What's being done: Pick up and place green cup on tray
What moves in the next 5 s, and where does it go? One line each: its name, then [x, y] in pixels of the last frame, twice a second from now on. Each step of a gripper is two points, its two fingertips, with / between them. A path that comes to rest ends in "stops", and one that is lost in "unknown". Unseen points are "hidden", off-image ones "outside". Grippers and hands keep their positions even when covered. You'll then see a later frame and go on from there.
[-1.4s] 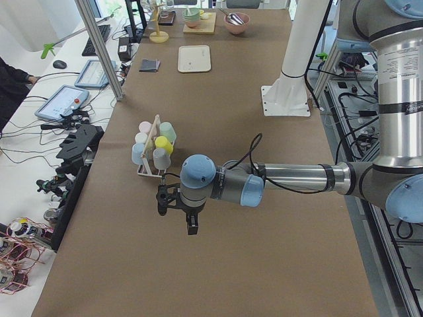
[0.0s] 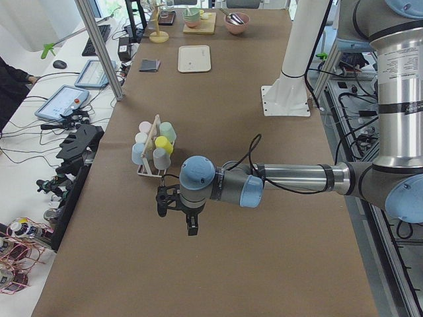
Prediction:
robot's left gripper: [191, 229]/[189, 204] [191, 229]/[190, 205] [188, 226]/[187, 202] [174, 200]/[174, 176] [175, 152]/[178, 134] [188, 126]/[193, 111] [195, 107]/[202, 93] [196, 96]/[210, 87] [189, 93]/[206, 98] [190, 90]/[203, 102] [183, 96]/[194, 111]
robot's right gripper: [213, 7]/[214, 1] [212, 7]/[212, 1] [209, 7]/[209, 1] [202, 14]/[203, 9] [196, 27]/[196, 22] [190, 36]/[190, 32] [189, 42]/[190, 38] [191, 46]/[191, 42] [192, 47]/[192, 44] stops

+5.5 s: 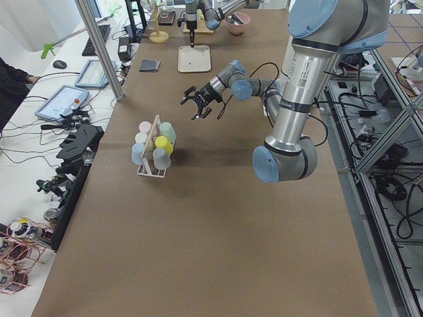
cream tray: [194, 59] [194, 59] [194, 59] [194, 59] [192, 60] [188, 64] [185, 73] [190, 87] [194, 93] [199, 96] [202, 98]
robot's left gripper: [181, 105]/[191, 119] [184, 111]/[191, 125] [182, 118]/[188, 131] [180, 124]/[186, 136] [178, 124]/[183, 136] [175, 124]/[180, 136] [170, 125]/[175, 138] [165, 125]/[171, 137] [161, 128]/[167, 139] [159, 127]/[163, 135] [156, 126]/[159, 134]
robot's right gripper: [193, 48]/[193, 46] [193, 48]/[193, 47] [193, 48]/[193, 47] [193, 48]/[193, 48] [191, 48]/[191, 48] [189, 51]/[189, 51] [189, 59]/[189, 59] [194, 72]/[194, 71] [198, 79]/[198, 79] [200, 81]/[200, 81] [201, 83]/[200, 82]

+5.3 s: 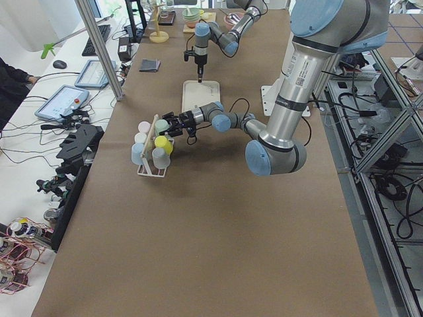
green cup: [163, 129] [165, 128] [166, 128] [167, 127] [167, 125] [167, 124] [167, 123] [166, 121] [165, 118] [164, 107] [165, 97]
robot's left gripper: [156, 126]/[159, 134] [157, 125]/[161, 134] [160, 122]/[163, 131] [161, 123]/[163, 131] [161, 119]/[163, 128] [161, 120]/[163, 128] [161, 119]/[163, 128] [161, 116]/[162, 125] [159, 112]/[160, 121] [158, 103]/[159, 113] [159, 88]/[159, 99]
robot's right gripper: [201, 83]/[201, 83] [201, 83]/[201, 83] [202, 84]/[202, 84] [202, 85]/[203, 81] [198, 80]/[199, 73] [187, 55]/[189, 49] [188, 29]/[189, 22] [193, 12]/[194, 5] [205, 4]/outside [217, 1]/outside [220, 3]/outside

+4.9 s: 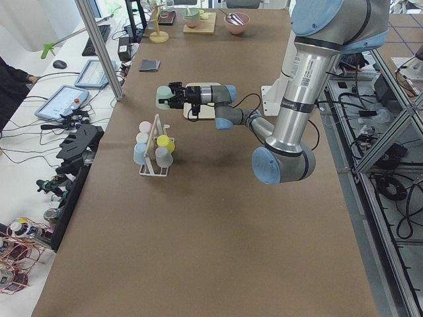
green cup: [164, 98] [169, 91] [174, 84] [186, 77] [189, 80] [192, 83] [194, 86] [194, 88] [196, 89] stops
robot's left gripper: [159, 91]/[159, 101] [163, 77]/[162, 89] [168, 76]/[170, 88] [178, 78]/[187, 82] [190, 79]/[200, 77] [193, 85]/[202, 80] [191, 88]/[200, 84] [191, 92]/[200, 87] [192, 94]/[200, 89] [195, 94]/[204, 89] [197, 93]/[206, 88]

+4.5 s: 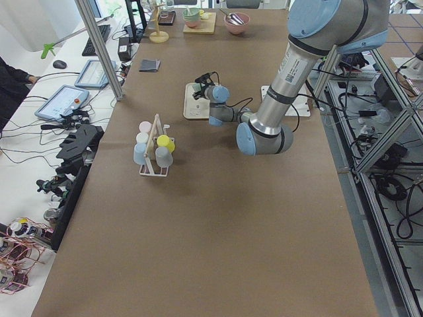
robot's left gripper: [195, 94]/[204, 89] [197, 93]/[206, 88] [196, 92]/[205, 88] [195, 92]/[205, 88] [195, 91]/[205, 86] [195, 90]/[206, 86] [194, 90]/[207, 85] [195, 78]/[208, 73] [192, 55]/[205, 50] [166, 47]/[179, 45] [129, 84]/[142, 75]

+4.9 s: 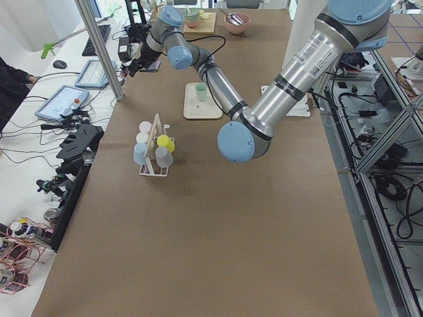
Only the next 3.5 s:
robot's left gripper: [132, 76]/[145, 69] [126, 132]/[133, 114] [152, 202]/[155, 180] [170, 228]/[171, 204] [171, 229]/[170, 205] stops

